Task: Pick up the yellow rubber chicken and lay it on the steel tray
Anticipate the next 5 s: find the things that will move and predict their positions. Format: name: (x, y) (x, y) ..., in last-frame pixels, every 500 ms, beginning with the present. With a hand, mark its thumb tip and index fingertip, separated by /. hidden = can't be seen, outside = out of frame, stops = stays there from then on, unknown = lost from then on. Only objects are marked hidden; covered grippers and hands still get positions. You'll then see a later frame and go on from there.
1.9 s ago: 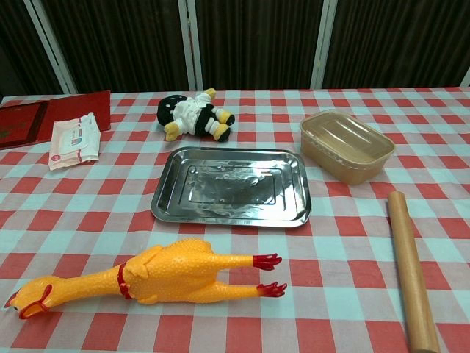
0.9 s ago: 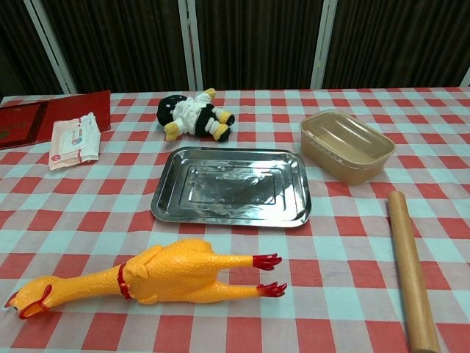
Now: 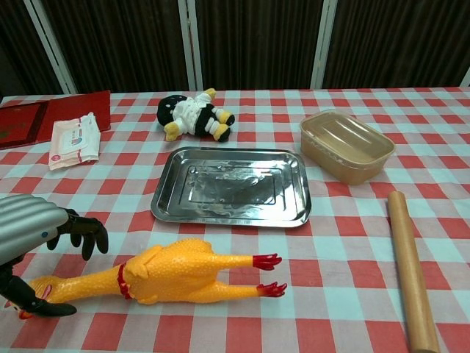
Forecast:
yellow rubber chicken: (156, 278) (156, 277) (162, 272) (169, 235) (181, 161) (217, 103) (278, 87) (313, 85) (328, 85) (324, 86) (323, 82)
left robot hand: (75, 310)/(104, 252) (101, 302)/(122, 259) (117, 285)/(132, 255) (123, 235)/(135, 210) (137, 157)/(148, 127) (175, 96)/(186, 61) (235, 80)/(246, 45) (270, 78)/(282, 40) (284, 79)/(298, 38) stops
right robot hand: outside outside outside outside outside (456, 100)/(412, 24) (412, 107)/(369, 24) (374, 112)/(341, 29) (352, 115)/(327, 39) (347, 117)/(336, 56) (345, 111)/(347, 59)

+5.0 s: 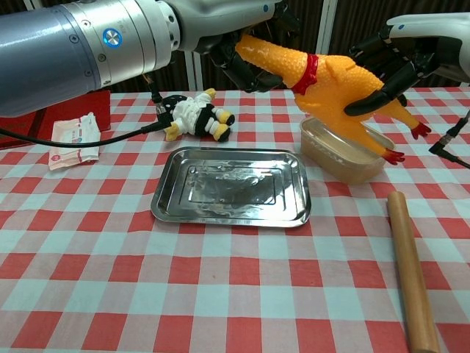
yellow rubber chicken: (323, 82) (325, 81) (327, 78) (332, 81) (337, 84) (337, 82) (335, 85) (317, 85) (280, 106) (247, 135) (229, 158)
left robot hand: (282, 79)/(296, 37) (282, 76)/(295, 35) (282, 71)/(295, 30) (286, 73)/(299, 34) (292, 80)/(306, 40) (293, 83)/(307, 40) (289, 80)/(297, 40) (269, 83)/(272, 47) (235, 108)/(235, 77) (211, 139)/(210, 114) (198, 166)/(199, 141)
right robot hand: (345, 111)/(347, 59) (348, 111)/(350, 59) (362, 123)/(350, 54) (367, 124)/(351, 54) (360, 111)/(352, 56) (354, 102)/(353, 51) (367, 112)/(357, 54) (401, 118)/(366, 38) (445, 100)/(417, 14) (458, 98)/(437, 12) (466, 99)/(449, 13)

